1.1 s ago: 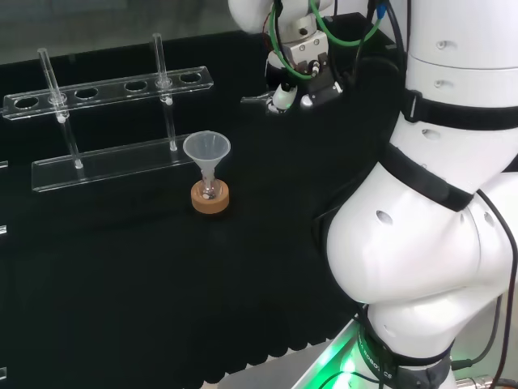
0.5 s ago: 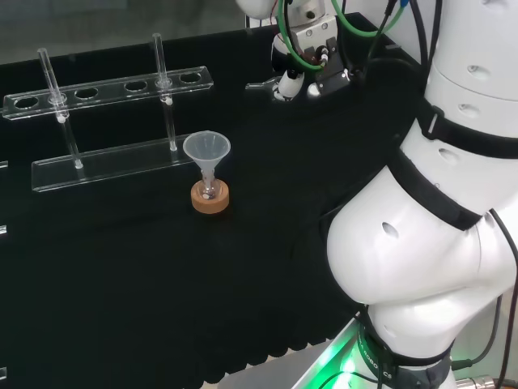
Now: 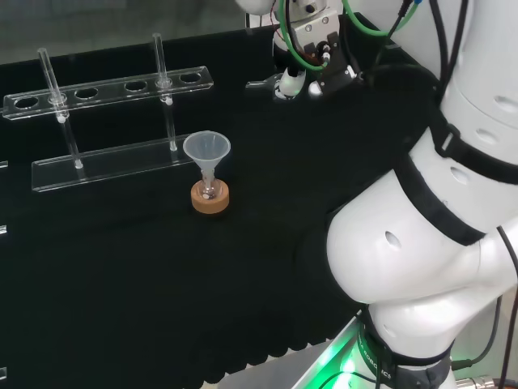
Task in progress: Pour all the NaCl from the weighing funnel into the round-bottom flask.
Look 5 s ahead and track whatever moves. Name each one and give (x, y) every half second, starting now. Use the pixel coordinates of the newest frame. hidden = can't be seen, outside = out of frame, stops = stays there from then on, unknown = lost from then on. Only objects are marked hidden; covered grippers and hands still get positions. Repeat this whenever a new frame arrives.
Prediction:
glass weighing funnel: (271, 83) (257, 97) (240, 112) (235, 118) (229, 125) (227, 128) (228, 129) (228, 129) (219, 120) (216, 117) (219, 121)
robot's hand: (288, 98) (276, 109) (262, 122) (256, 128) (253, 132) (251, 133) (250, 133) (251, 131) (244, 128) (235, 103) (257, 117)

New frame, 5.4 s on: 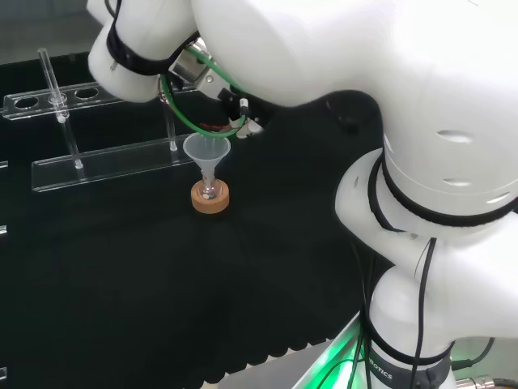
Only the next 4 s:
robot's hand: (257, 121) (241, 124) (245, 121) (243, 120) (244, 116) (242, 114) (237, 112) (239, 110) (241, 103)

